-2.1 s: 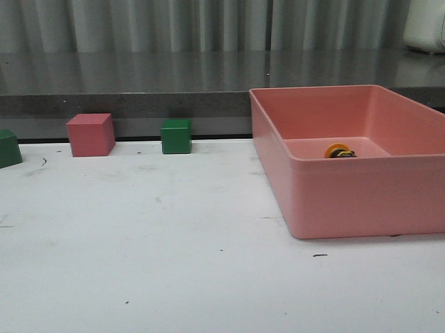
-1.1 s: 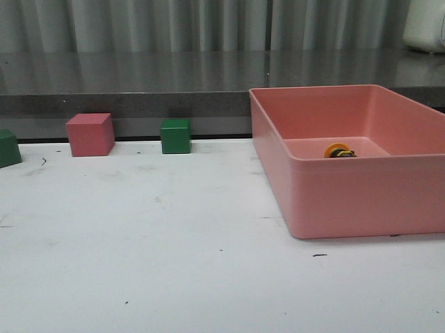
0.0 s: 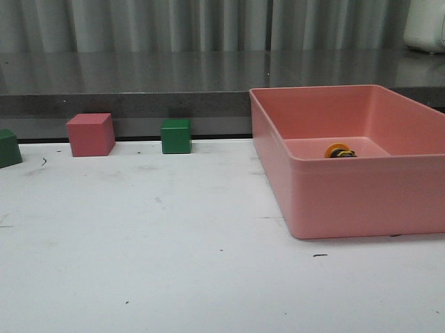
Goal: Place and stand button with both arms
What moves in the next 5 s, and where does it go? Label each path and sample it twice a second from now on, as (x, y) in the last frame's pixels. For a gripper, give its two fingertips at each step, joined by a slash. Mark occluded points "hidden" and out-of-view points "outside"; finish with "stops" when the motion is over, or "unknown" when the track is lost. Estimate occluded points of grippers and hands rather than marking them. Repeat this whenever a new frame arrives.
yellow-capped push button: (344, 162) (344, 162) (344, 162) (344, 162) (344, 162) (344, 162) (344, 162) (344, 162) (345, 163) (348, 153) (332, 103)
robot's right gripper: outside outside outside outside outside (382, 55)/(434, 56) (345, 111)/(392, 109) (328, 142)/(369, 141) (329, 168)/(366, 169) (335, 169)/(357, 169) (331, 102)/(353, 103)

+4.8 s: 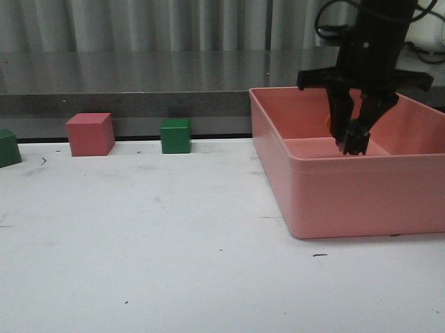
yellow-capped push button: (349, 133) (296, 47) (163, 112) (144, 162) (136, 198) (140, 210) stops
robot's right gripper: (336, 136)/(357, 137) (282, 49)/(306, 50) (149, 108)/(177, 111) (134, 182)/(162, 183) (120, 198)/(147, 199) (128, 216)/(155, 217) (122, 189)/(165, 190) (139, 24)/(188, 23) outside outside outside

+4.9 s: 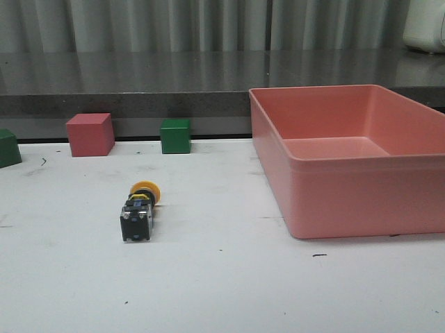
yellow-capped push button: (140, 211) (140, 211) (140, 211) (140, 211) (140, 211) (140, 211) (140, 211) (140, 211) (133, 196) (65, 156) (14, 135)
robot's left gripper: outside outside outside (28, 97)/(79, 103) (79, 143)/(130, 145) (105, 173)/(155, 171) (126, 194)/(173, 191) (125, 214)/(170, 213) (132, 211)/(158, 211) (78, 145)/(104, 144) (5, 123)/(32, 124)

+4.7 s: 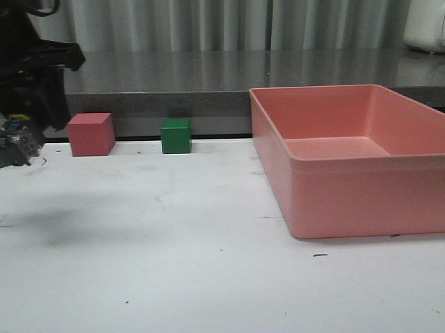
yellow-capped push button: (19, 135) (11, 135) (6, 139) (21, 158) (36, 178) (42, 187) (42, 189) stops
robot's left gripper: (37, 132)/(64, 131) outside/(26, 132) (3, 112)/(31, 114) (28, 119)/(55, 120) (41, 168)/(66, 170) (47, 173)/(73, 176) (28, 163)/(69, 167) outside/(41, 131) outside outside outside

